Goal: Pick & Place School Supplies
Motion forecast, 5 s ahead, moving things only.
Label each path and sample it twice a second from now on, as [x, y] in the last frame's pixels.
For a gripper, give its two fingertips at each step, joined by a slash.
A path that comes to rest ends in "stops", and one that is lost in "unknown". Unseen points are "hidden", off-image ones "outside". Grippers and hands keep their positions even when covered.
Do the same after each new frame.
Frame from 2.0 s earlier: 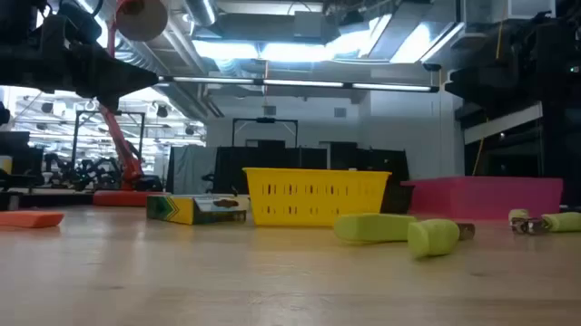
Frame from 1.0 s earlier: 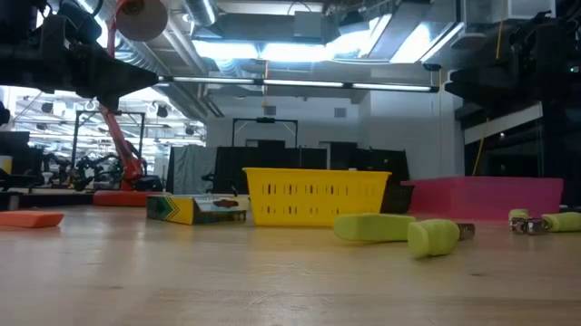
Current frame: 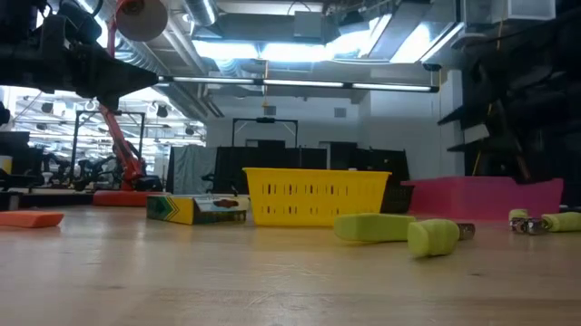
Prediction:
robot's left gripper: [158, 80]/[157, 79] [161, 75]/[160, 73] [156, 37]/[155, 33] [159, 52]/[158, 48] [166, 1]/outside [200, 63]/[199, 59] [135, 110]/[130, 107] [81, 260]/[73, 263] [134, 257]/[129, 259] [203, 195]/[199, 203] [218, 203]/[210, 223]
robot's right gripper: [435, 124]/[445, 148] [433, 48]/[429, 73] [442, 21]/[434, 47] [444, 13]/[434, 38] outside outside outside outside outside outside outside

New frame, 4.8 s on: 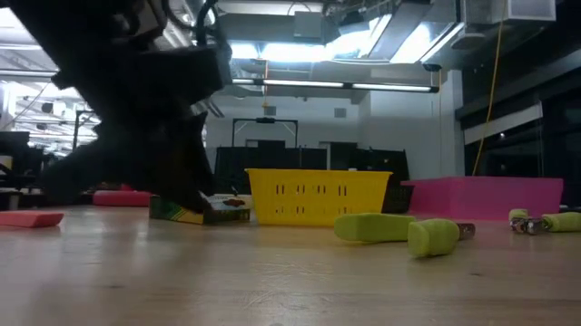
yellow and green crayon box: [201, 209] [198, 202] [195, 194] [233, 166] [298, 124] [354, 86] [378, 65] [401, 43] [418, 24] [424, 13] [428, 7]
robot's left gripper: [216, 194]/[209, 210] [232, 188]/[227, 206] [223, 189]/[223, 190] [230, 116]/[230, 116] [295, 28]/[295, 28] [361, 61]/[361, 61] [391, 46]/[391, 46] [399, 5]/[399, 5] outside outside outside

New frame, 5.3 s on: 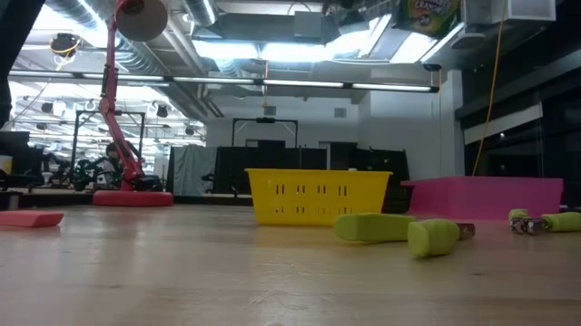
yellow and green crayon box: [429, 6] [435, 3] [434, 2] [453, 28] [472, 74] [486, 121] [477, 135] [454, 146] [446, 162] [447, 170] [447, 178]
robot's left gripper: outside outside outside outside [272, 0]/outside [270, 2]/outside outside outside stops
robot's right gripper: outside outside outside outside [490, 48]/[490, 48] [495, 92]/[495, 92] [485, 101]/[485, 101] [461, 116]/[461, 116] [448, 131]/[448, 131] [439, 138]/[439, 139] [434, 139]/[439, 145]

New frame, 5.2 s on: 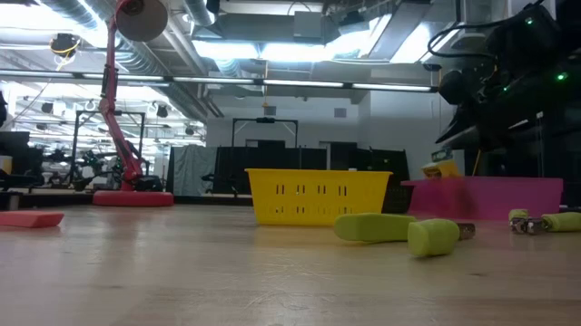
robot's left gripper: outside [254, 32]/[262, 24] [261, 114]/[273, 104] [277, 147]/[277, 147] [287, 177]/[287, 177] [282, 184]/[282, 184] [274, 201]/[274, 201] [253, 211]/[253, 211] [253, 209]/[253, 209] [276, 180]/[276, 180] [275, 184]/[275, 184]
robot's right gripper: [433, 138]/[439, 144] [409, 62]/[412, 68] [396, 43]/[398, 48] [395, 38]/[397, 43] [396, 36]/[397, 42] [397, 33]/[398, 39] [397, 30]/[399, 36] [398, 29]/[400, 35] [398, 30]/[399, 36] stops

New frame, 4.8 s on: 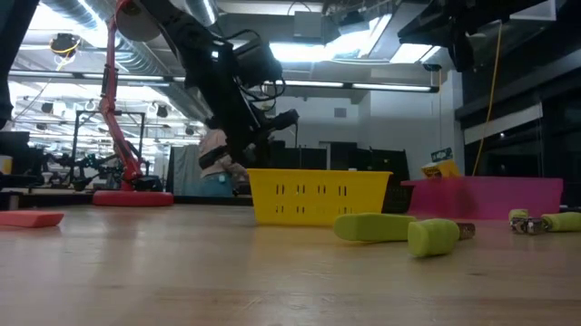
robot's left gripper: [273, 181]/[273, 181] [276, 185]/[276, 185] [274, 195]/[274, 195] [259, 205]/[259, 205] [268, 197]/[268, 197] [284, 191]/[284, 191] [275, 196]/[275, 196] [258, 205]/[258, 205] [263, 202]/[263, 202] [280, 195]/[280, 195] [283, 198]/[283, 198]

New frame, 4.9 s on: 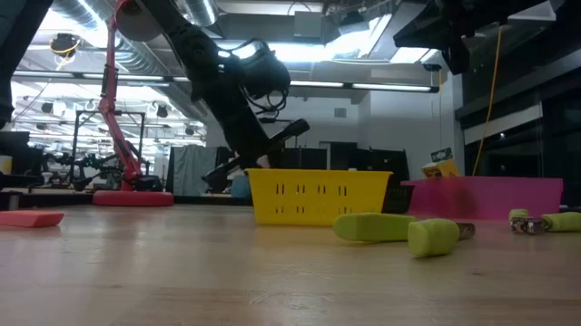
robot's left gripper: [284, 194]/[284, 194] [270, 205]/[270, 205] [260, 207]/[260, 207] [281, 194]/[281, 194] [274, 197]/[274, 197] [285, 190]/[285, 190] [276, 196]/[276, 196] [298, 180]/[298, 180] [295, 200]/[295, 200] [279, 209]/[279, 209] [286, 196]/[286, 196]

